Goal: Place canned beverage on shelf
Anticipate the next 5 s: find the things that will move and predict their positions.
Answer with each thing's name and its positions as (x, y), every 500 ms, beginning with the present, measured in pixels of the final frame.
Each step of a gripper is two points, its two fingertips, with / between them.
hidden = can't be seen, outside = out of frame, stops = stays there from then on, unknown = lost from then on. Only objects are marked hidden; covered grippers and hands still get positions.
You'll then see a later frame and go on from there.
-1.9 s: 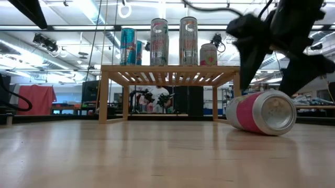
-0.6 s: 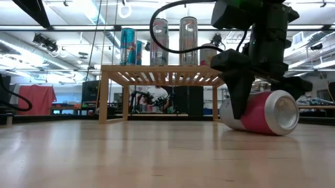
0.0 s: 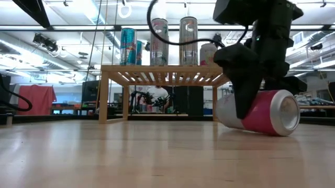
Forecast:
pink and white beverage can: (258, 112) (232, 49) (235, 6) (245, 13) (240, 32) (227, 37) (219, 44) (216, 48) stops
robot's left gripper: (48, 27)/(38, 14) (48, 27)/(40, 14) (45, 28)/(37, 14) (44, 27)/(34, 13) (44, 26)/(37, 9) (44, 26)/(37, 8) (44, 26)/(37, 9) (44, 26)/(37, 9) (44, 26)/(37, 9) (51, 23)/(45, 15) outside
robot's right gripper: (242, 118)/(265, 125) (216, 46)/(231, 56) outside/(234, 7) (238, 17)/(252, 22) (227, 28)/(237, 36) (215, 37)/(222, 44) (210, 47)/(216, 52) (206, 51)/(212, 56) (204, 48)/(212, 55) (213, 23)/(219, 35) outside/(234, 7)

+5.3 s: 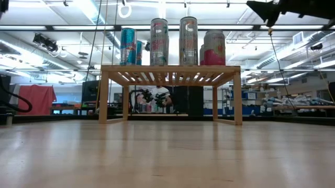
robot's left gripper: outside (57, 10)/outside outside outside outside outside outside outside outside outside outside
robot's right gripper: outside/(245, 4) outside outside/(259, 1) outside/(264, 2) (291, 18)/(259, 36) (292, 33)/(259, 50) (290, 28)/(260, 53) (296, 15)/(263, 42) (308, 12)/(269, 41) stops

